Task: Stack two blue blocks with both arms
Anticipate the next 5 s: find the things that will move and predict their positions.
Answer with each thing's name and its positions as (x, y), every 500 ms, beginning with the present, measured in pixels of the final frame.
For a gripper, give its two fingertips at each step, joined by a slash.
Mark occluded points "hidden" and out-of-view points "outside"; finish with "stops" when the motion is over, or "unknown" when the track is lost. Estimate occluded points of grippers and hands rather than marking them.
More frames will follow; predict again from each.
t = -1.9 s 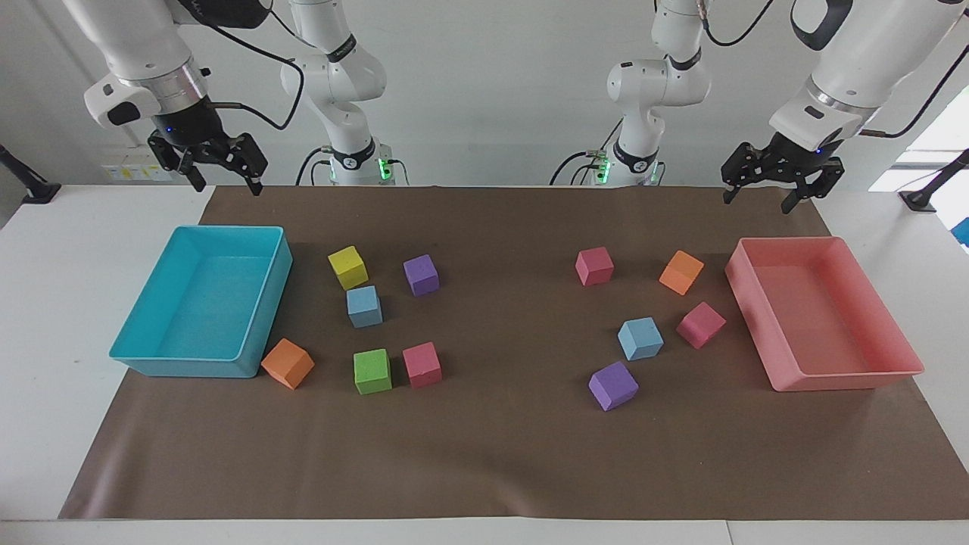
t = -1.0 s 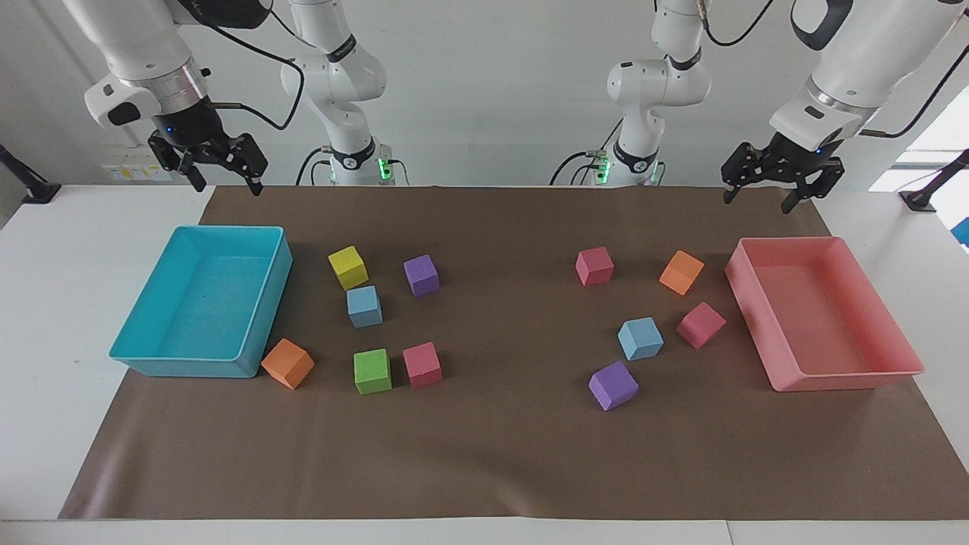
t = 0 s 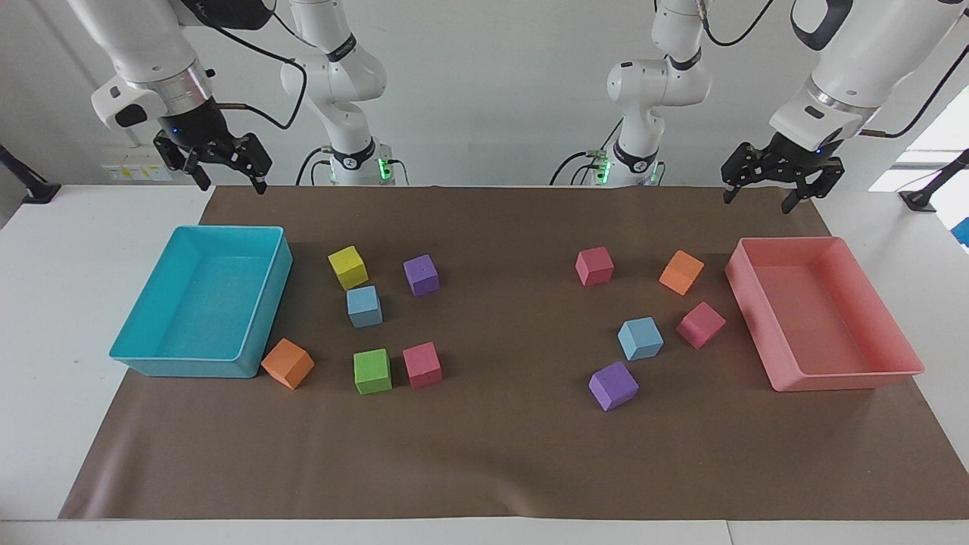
robot's right gripper: (207, 186)/(260, 190) (207, 185)/(260, 189) (207, 185)/(259, 190) (207, 185)/(259, 189) (211, 185)/(263, 190) (266, 230)/(316, 229) (305, 272)/(352, 269) (325, 296)/(368, 290) (335, 301)/(376, 290) (341, 306)/(380, 295) (342, 307)/(381, 296)

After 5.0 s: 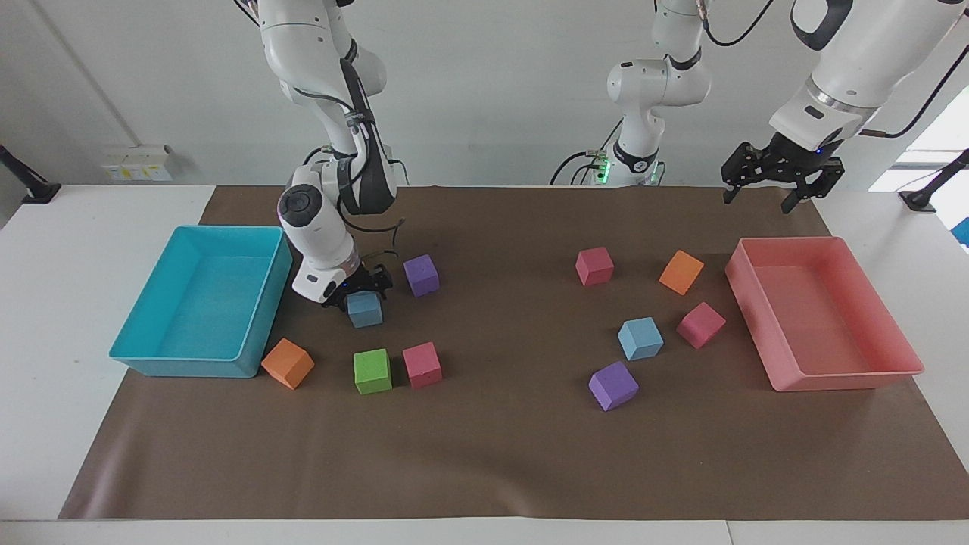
blue block: (363, 306) (363, 308) (354, 301) (344, 282) (388, 282) (415, 287) (467, 289) (496, 293) stops
robot's right gripper: (342, 308)/(380, 296) (351, 309)/(375, 302) (344, 307)/(368, 300) (331, 282)/(358, 275) (377, 283)/(404, 278) (405, 288)/(433, 284) (460, 289)/(486, 287) (488, 294)/(512, 292) (486, 297)/(510, 297) (487, 298)/(511, 298) (482, 295)/(520, 295)

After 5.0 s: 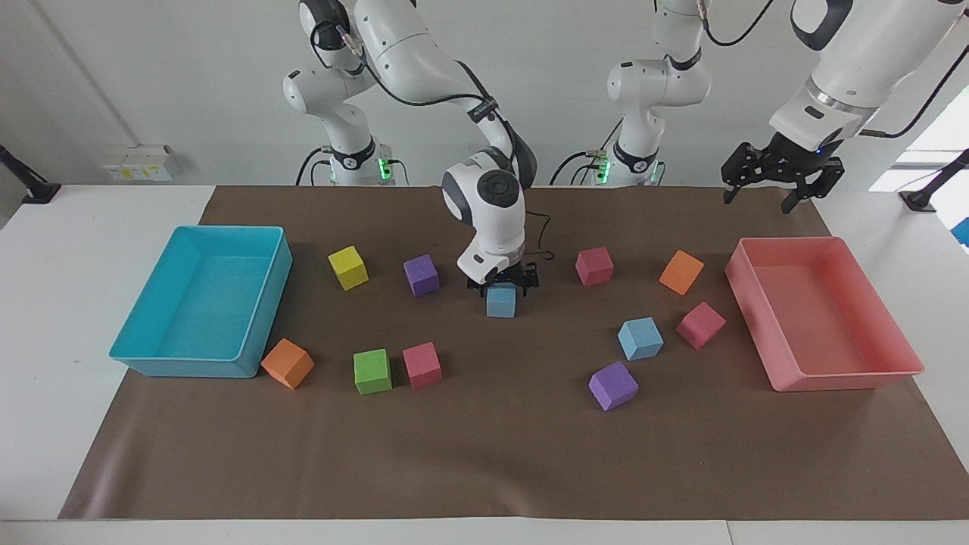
robot's left gripper: (731, 199)/(785, 208) (731, 199)/(785, 208) (731, 199)/(785, 208) (731, 199)/(785, 208) (731, 188)/(785, 197) (735, 191)/(790, 199) (737, 191)/(792, 197) (709, 221)/(761, 223) (692, 291)/(741, 288) (663, 340)/(707, 335) (642, 349)/(683, 344)
robot's right gripper: (482, 295)/(520, 294) (482, 286)/(523, 285) (414, 271)/(459, 264) (381, 282)/(422, 269) (403, 284)/(416, 278) (425, 281)/(425, 280) (456, 290)/(456, 290) (456, 290)/(456, 290) (454, 292)/(455, 292) (463, 297)/(463, 297) (466, 301)/(466, 301)

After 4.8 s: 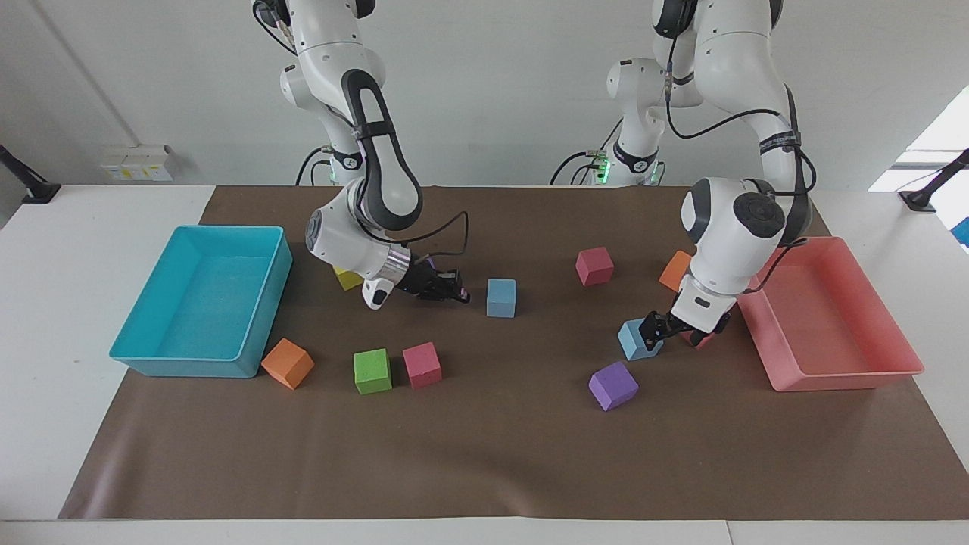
blue block: (640, 339) (640, 339) (640, 339) (649, 325) (628, 304) (570, 289) (514, 280) (508, 281) stops
robot's left gripper: (651, 348)/(693, 343) (628, 346)/(668, 343) (626, 343)/(662, 340) (640, 338)/(666, 336) (634, 302)/(661, 302) (539, 281)/(566, 285) (500, 277)/(525, 280) (496, 283)/(520, 286) stops

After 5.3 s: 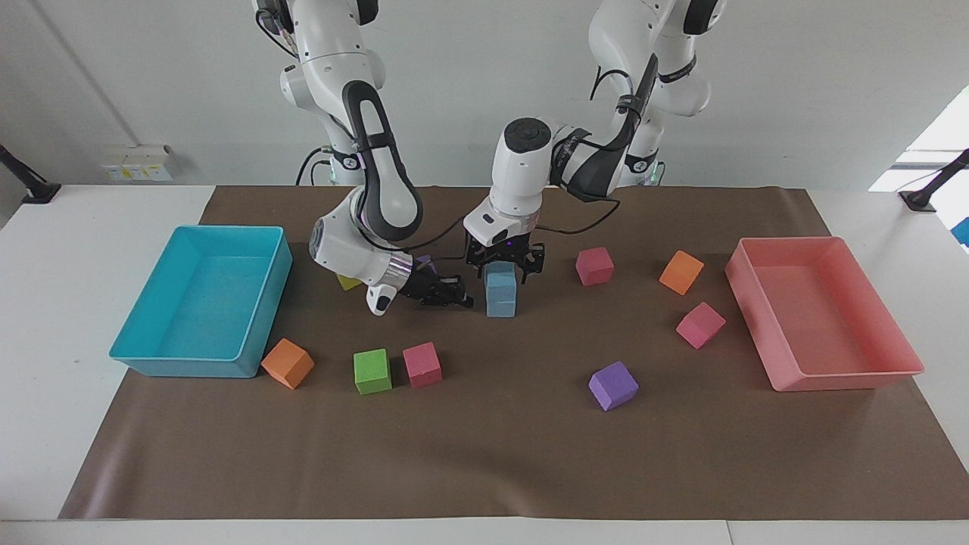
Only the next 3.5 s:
robot's left gripper: (482, 277)/(521, 282) (481, 276)/(523, 281) (490, 260)/(534, 265) (583, 243)/(627, 245) (672, 252)/(717, 256) (740, 233)/(793, 237) (762, 195)/(820, 199) (753, 193)/(809, 194)
robot's right gripper: (469, 304)/(469, 304) (471, 303)/(471, 303) (466, 306)/(466, 306) (429, 308)/(430, 308) (349, 307)/(381, 292) (291, 280)/(339, 269) (247, 243)/(301, 234) (218, 199)/(272, 199)

